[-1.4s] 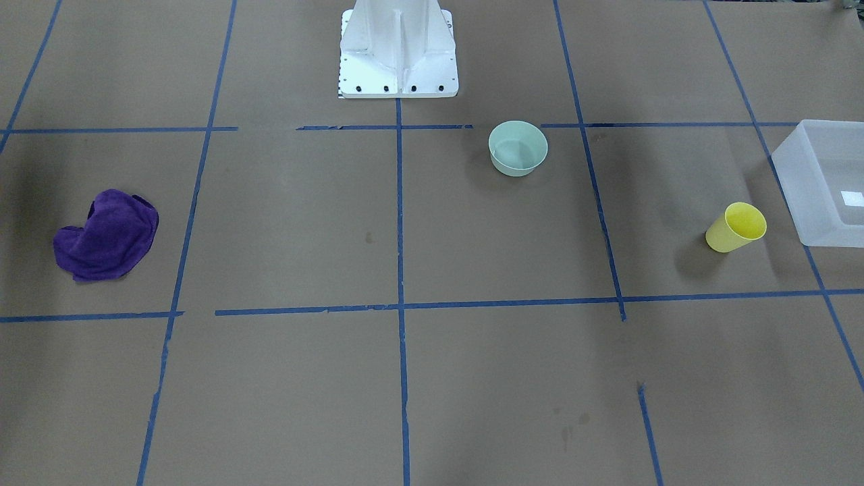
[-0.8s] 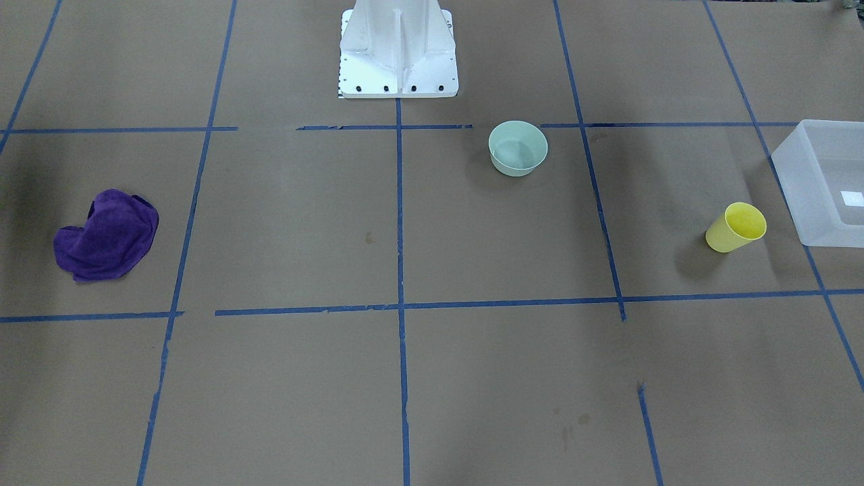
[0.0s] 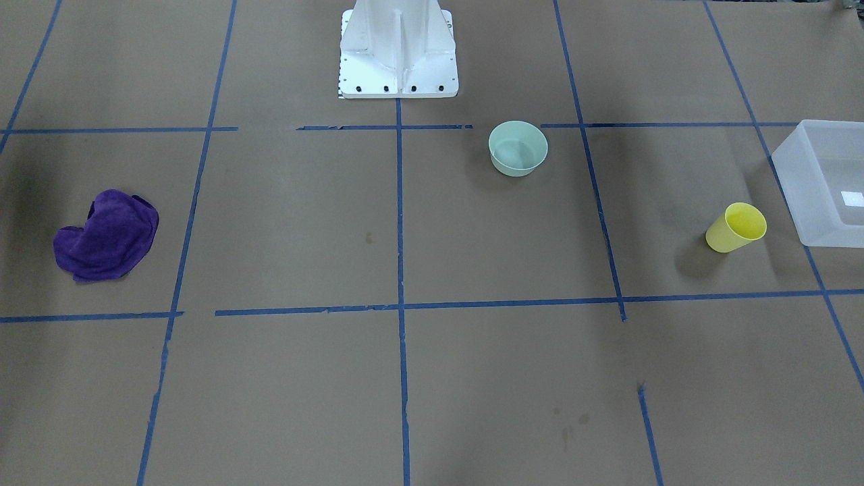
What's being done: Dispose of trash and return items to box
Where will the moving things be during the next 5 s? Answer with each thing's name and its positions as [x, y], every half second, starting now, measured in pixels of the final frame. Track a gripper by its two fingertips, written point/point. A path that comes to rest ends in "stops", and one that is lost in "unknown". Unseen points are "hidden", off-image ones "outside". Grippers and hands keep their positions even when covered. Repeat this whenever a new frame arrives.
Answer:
yellow cup: [736, 227] [736, 227] [736, 227] [736, 227] [736, 227] [737, 223] [740, 214] [741, 209] hidden hidden hidden
robot's left gripper: outside [848, 210]/[798, 196] [809, 227]/[764, 219] [784, 230]/[740, 224] [777, 233]/[734, 227] [760, 235]/[735, 232] [741, 225]/[740, 225] [813, 209]/[810, 209] outside outside outside
robot's right gripper: outside outside outside outside outside outside outside outside [25, 226]/outside [42, 220]/outside [52, 218]/outside

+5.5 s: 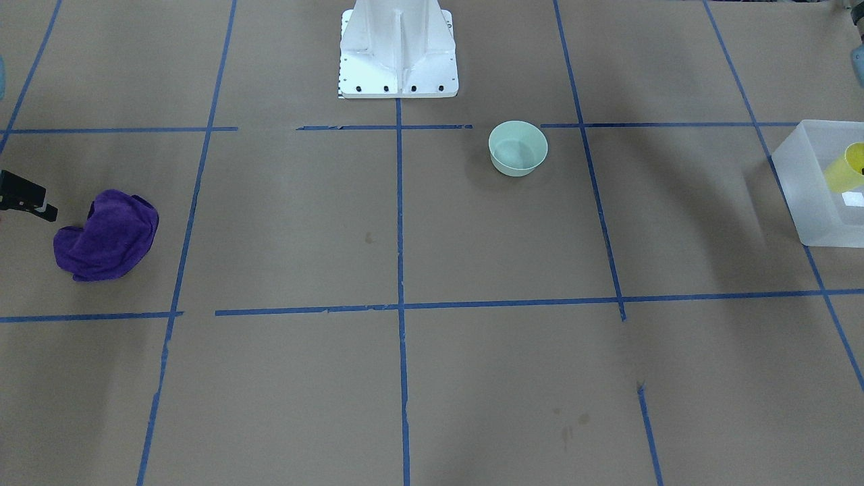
purple cloth: [107, 236] [107, 236] [107, 236] [96, 240] [77, 247] [59, 253] hidden hidden hidden hidden hidden
robot's left gripper: outside/[863, 174] [862, 178]/[859, 177] outside/[850, 184] outside/[846, 202] [792, 207]/[758, 199] [676, 180]/[637, 167] [590, 162]/[552, 157] [566, 154]/[529, 153] [561, 150]/[524, 150] [550, 154]/[525, 154] [536, 156]/[534, 156]
robot's right gripper: [56, 217]/[4, 225] [74, 209]/[24, 215] [107, 206]/[56, 214] [126, 218]/[76, 223] [114, 222]/[89, 222] [80, 230]/[78, 230] outside outside outside outside outside

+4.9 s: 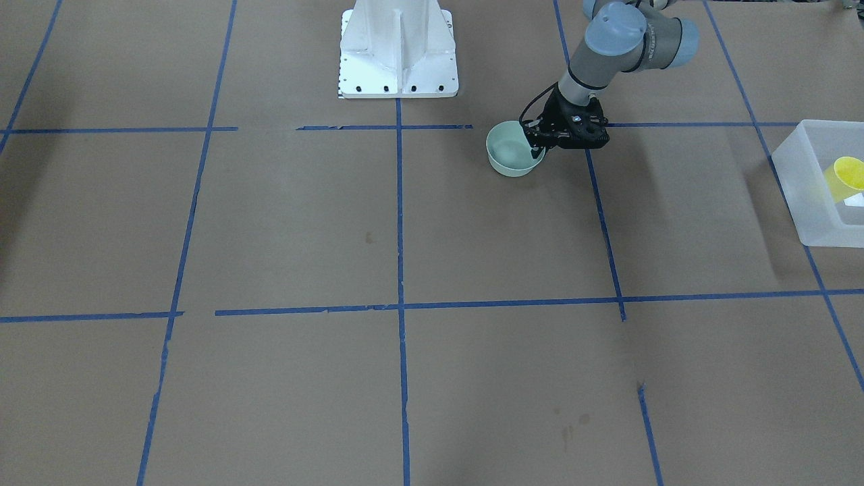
pale green bowl: [514, 149] [512, 145] [520, 142] [631, 149] [742, 156] hidden hidden hidden hidden hidden hidden
robot's left gripper: [539, 156]/[532, 156] [533, 156]/[531, 156] [536, 147]/[534, 147] [589, 143]/[587, 143] [763, 165]/[761, 164] outside outside outside outside outside outside

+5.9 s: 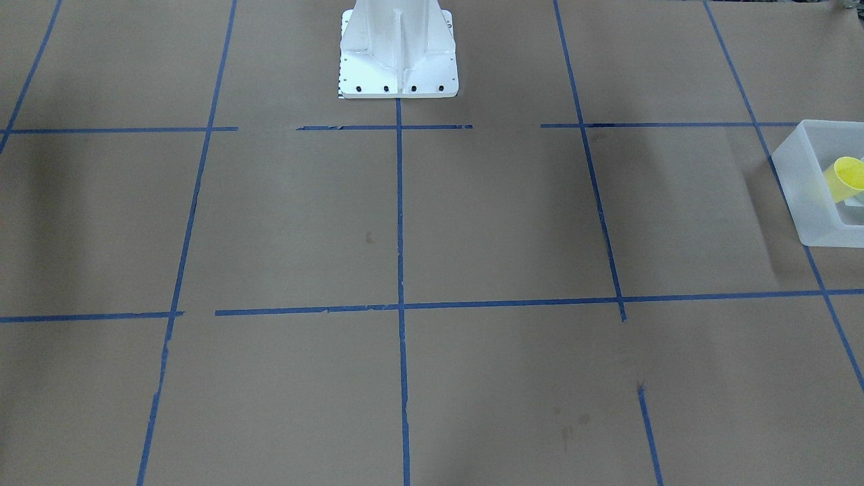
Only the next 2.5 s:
robot's left gripper: outside outside/[831, 164] outside/[831, 157] outside outside outside

